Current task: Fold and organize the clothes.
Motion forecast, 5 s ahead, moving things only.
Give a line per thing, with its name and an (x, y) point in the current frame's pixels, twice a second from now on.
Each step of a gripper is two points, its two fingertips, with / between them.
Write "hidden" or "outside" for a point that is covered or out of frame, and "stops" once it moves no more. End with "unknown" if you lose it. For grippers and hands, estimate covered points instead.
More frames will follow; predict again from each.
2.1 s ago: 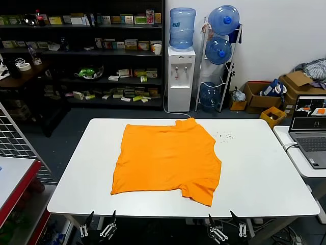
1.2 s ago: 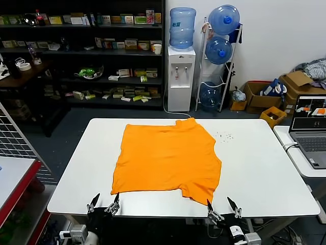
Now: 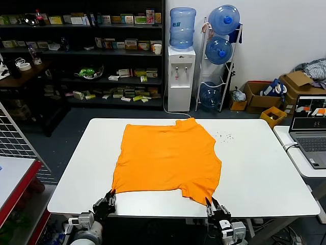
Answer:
orange T-shirt: (169, 160) (169, 161) (171, 167) (173, 175) (173, 165) (173, 160) stops
left gripper: (112, 189)/(115, 189) (113, 190)/(115, 190) (114, 193)/(115, 193) (115, 195)/(116, 195) (115, 174)/(117, 174) (117, 164)/(118, 164) (113, 163)/(120, 163) (108, 172)/(122, 171) (107, 183)/(124, 181) (108, 183)/(122, 182) (115, 182)/(119, 182)
right gripper: (206, 197)/(212, 197) (210, 199)/(212, 199) (216, 203)/(217, 203) (223, 208)/(224, 208) (219, 181)/(221, 181) (215, 164)/(217, 164) (208, 158)/(216, 158) (209, 166)/(223, 165) (214, 179)/(232, 178) (217, 181)/(228, 181) (222, 183)/(224, 183)

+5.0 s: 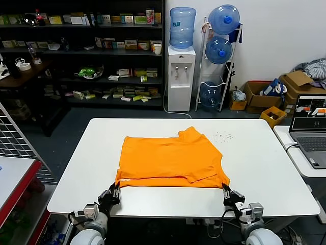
orange T-shirt: (173, 160) (173, 166) (173, 173) (173, 178) stops
left gripper: (115, 182)/(119, 182) (114, 187)/(117, 187) (113, 191)/(115, 192) (110, 191)/(114, 191) (102, 170)/(119, 169) (106, 154)/(122, 153) (110, 150)/(123, 150) (114, 150)/(123, 150) (116, 149)/(122, 150) (118, 148)/(122, 148) (119, 146)/(121, 146)
right gripper: (222, 183)/(224, 183) (225, 189)/(227, 189) (229, 195)/(230, 196) (229, 196)/(233, 195) (217, 170)/(233, 169) (198, 144)/(214, 143) (192, 141)/(205, 139) (190, 143)/(200, 142) (191, 143)/(199, 143) (195, 143)/(200, 143) (199, 143)/(202, 143)

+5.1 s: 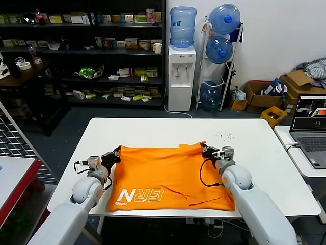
orange T-shirt: (171, 179) (172, 182) (172, 186) (173, 189) (173, 189) (173, 189) (174, 189) (159, 188) (135, 186) (117, 184) (125, 185)
left gripper: (120, 146)/(121, 146) (118, 155)/(121, 155) (116, 164)/(120, 165) (113, 172)/(120, 173) (108, 178)/(126, 179) (113, 181)/(125, 181) (117, 184)/(123, 183) (106, 180)/(109, 180) (83, 173)/(86, 173) (71, 167)/(73, 168) (101, 168)/(103, 168)
right gripper: (200, 143)/(202, 143) (204, 153)/(208, 152) (208, 162)/(213, 161) (211, 170)/(220, 169) (210, 176)/(229, 173) (211, 177)/(229, 174) (211, 178)/(229, 175) (209, 177)/(227, 174) (206, 175)/(224, 172) (203, 173)/(221, 171) (202, 175)/(220, 173)

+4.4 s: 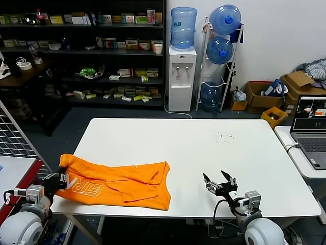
orange T-shirt: (115, 184) (124, 185) (132, 185) (139, 186) (139, 186) (139, 186) (140, 186) (139, 186) (139, 185) (134, 184) (111, 179)
left gripper: (65, 167)/(67, 168) (95, 168)/(97, 168) (125, 168)/(127, 169) (146, 169)/(149, 169) (132, 172)/(140, 171) (117, 174)/(130, 173) (107, 176)/(122, 174) (110, 175)/(121, 174) (113, 174)/(119, 173) (112, 172)/(114, 171) (92, 162)/(94, 162)
right gripper: (203, 173)/(221, 170) (203, 174)/(221, 172) (202, 176)/(220, 174) (201, 177)/(219, 176) (200, 177)/(218, 175) (199, 177)/(217, 175) (198, 177)/(216, 175) (198, 176)/(216, 175) (198, 176)/(216, 175) (199, 176)/(217, 174) (200, 173)/(218, 172)

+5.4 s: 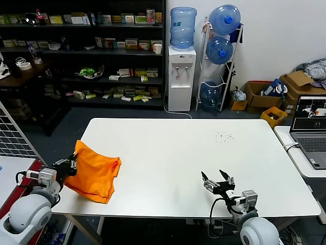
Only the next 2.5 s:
orange T-shirt: (92, 174) (88, 172) (122, 172) (162, 176) (173, 176) (175, 176)
left gripper: (76, 154)/(78, 154) (79, 154)/(81, 154) (138, 162)/(140, 163) (182, 161)/(185, 161) (186, 159)/(195, 158) (145, 171)/(161, 170)
right gripper: (201, 171)/(220, 169) (203, 173)/(221, 171) (210, 177)/(229, 177) (218, 178)/(238, 177) (223, 176)/(243, 174) (227, 179)/(247, 175)

